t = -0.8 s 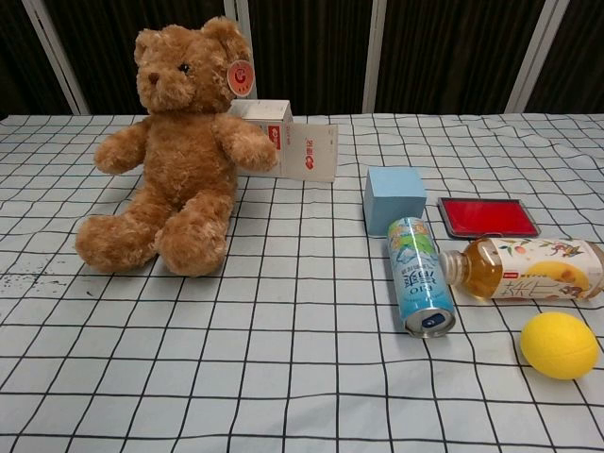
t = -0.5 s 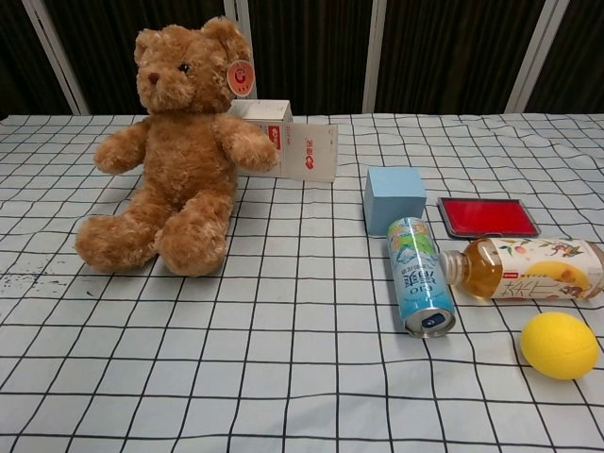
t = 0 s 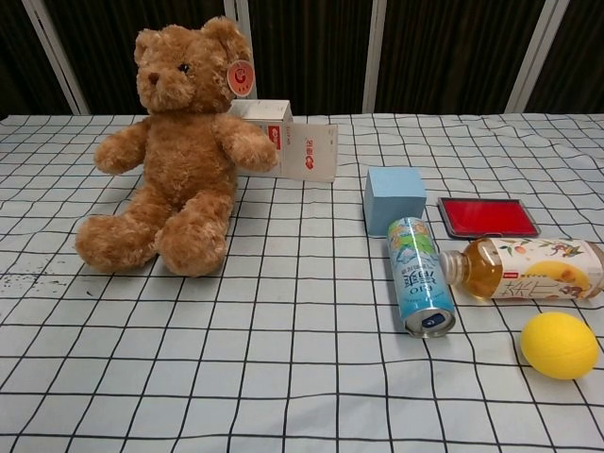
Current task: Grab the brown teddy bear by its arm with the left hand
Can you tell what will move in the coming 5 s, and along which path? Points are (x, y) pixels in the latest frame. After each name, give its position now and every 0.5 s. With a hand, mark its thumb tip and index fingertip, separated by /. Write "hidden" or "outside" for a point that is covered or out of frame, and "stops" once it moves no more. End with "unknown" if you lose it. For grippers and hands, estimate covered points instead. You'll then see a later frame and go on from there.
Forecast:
five-fingered robot hand: outside outside outside (46, 147)/(49, 135) (105, 163)/(100, 147) (121, 161)/(109, 143) (117, 157)/(109, 143) (111, 148)/(105, 135) (117, 129)/(109, 116) (116, 111)/(104, 98) (108, 131)/(100, 118)

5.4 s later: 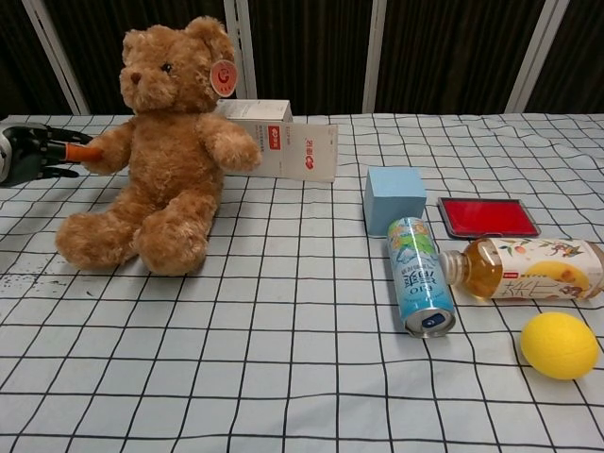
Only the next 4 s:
brown teddy bear: (162, 152) (169, 153) (172, 152) (177, 152) (175, 153) (176, 152) (175, 152) (167, 153) (162, 153)
five-fingered robot hand: (102, 154)/(99, 141) (106, 144)/(102, 130) (113, 145)/(109, 131) (115, 132)/(109, 118) (117, 142)/(111, 128) (117, 133)/(109, 118) (114, 126)/(105, 109) (118, 150)/(109, 122) (123, 157)/(109, 115)

